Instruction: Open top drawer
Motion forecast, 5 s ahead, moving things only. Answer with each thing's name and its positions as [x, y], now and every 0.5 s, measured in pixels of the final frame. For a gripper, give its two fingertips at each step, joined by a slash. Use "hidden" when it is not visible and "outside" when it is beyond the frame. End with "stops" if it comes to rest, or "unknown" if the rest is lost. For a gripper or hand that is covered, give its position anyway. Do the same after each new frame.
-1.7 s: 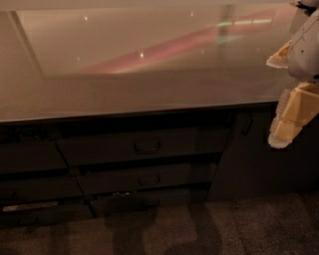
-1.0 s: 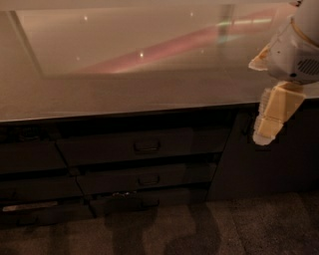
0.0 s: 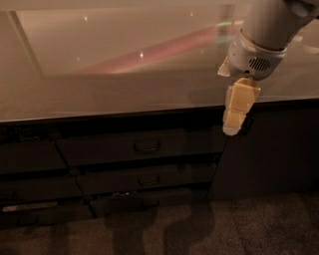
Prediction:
robot gripper: [219, 74]/[229, 133] [214, 73]/[225, 136] [213, 72]/[224, 137] [211, 83]/[220, 142] [208, 92]/[216, 145] [206, 101]/[214, 153] [203, 112]/[213, 168] [201, 120]/[212, 177] [201, 119]/[212, 180] [201, 117]/[211, 181] [200, 116]/[211, 181]

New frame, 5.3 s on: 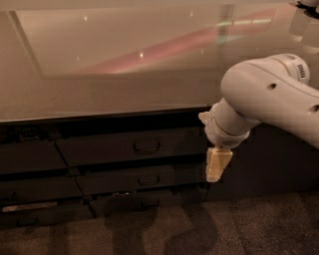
robot gripper: [199, 116]/[211, 181] [200, 115]/[212, 179] [196, 115]/[212, 180] [194, 118]/[210, 183] [191, 122]/[208, 185] [193, 127]/[208, 186] [193, 131]/[207, 186] [193, 131]/[207, 186] [192, 130]/[206, 187] [191, 129]/[207, 187] [190, 128]/[207, 187]

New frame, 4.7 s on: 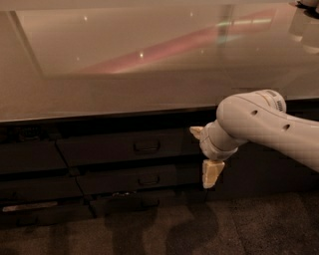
robot gripper: [190, 128]/[207, 187] [190, 128]/[207, 187] [189, 128]/[207, 187] [189, 128]/[206, 187] [189, 127]/[205, 186] [191, 124]/[206, 183] [195, 116]/[208, 172] [196, 120]/[208, 172] [198, 122]/[209, 173] stops

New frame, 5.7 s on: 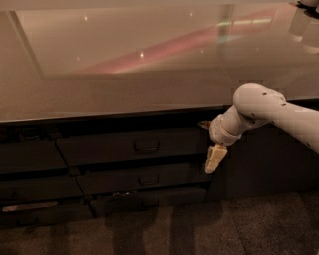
robot gripper: [199, 123]/[208, 172] [199, 123]/[205, 164] [199, 124]/[202, 156] [198, 124]/[199, 148] [198, 124]/[199, 145] stops

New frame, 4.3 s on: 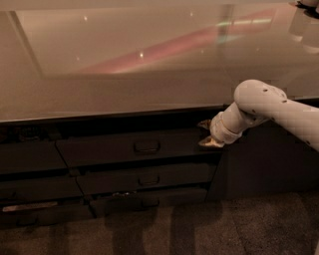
dark gray drawer with handle: [144, 145] [144, 145] [144, 145] [144, 146] [143, 148] [143, 150] [143, 151] stops
robot gripper: [198, 124]/[199, 143] [198, 124]/[199, 143] [198, 125]/[199, 143] [198, 125]/[200, 143] [198, 128]/[200, 143] [198, 131]/[201, 143] [198, 132]/[200, 143] [198, 133]/[201, 145] [198, 135]/[201, 146] stops

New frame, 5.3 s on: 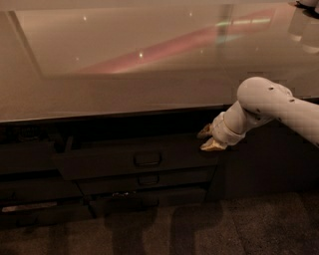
dark gray drawer with handle: [143, 153] [143, 154] [143, 155] [143, 159] [144, 160] [144, 161] [144, 163] [144, 164] [144, 166] [144, 167] [144, 168]
robot gripper: [198, 137]/[201, 148] [198, 138]/[201, 150] [198, 139]/[201, 151] [199, 149]/[201, 158] [199, 152]/[202, 161] [200, 153]/[202, 162] [200, 155]/[203, 165] [200, 158]/[203, 168] [201, 160]/[204, 170] [201, 163]/[205, 172] [201, 165]/[205, 175]

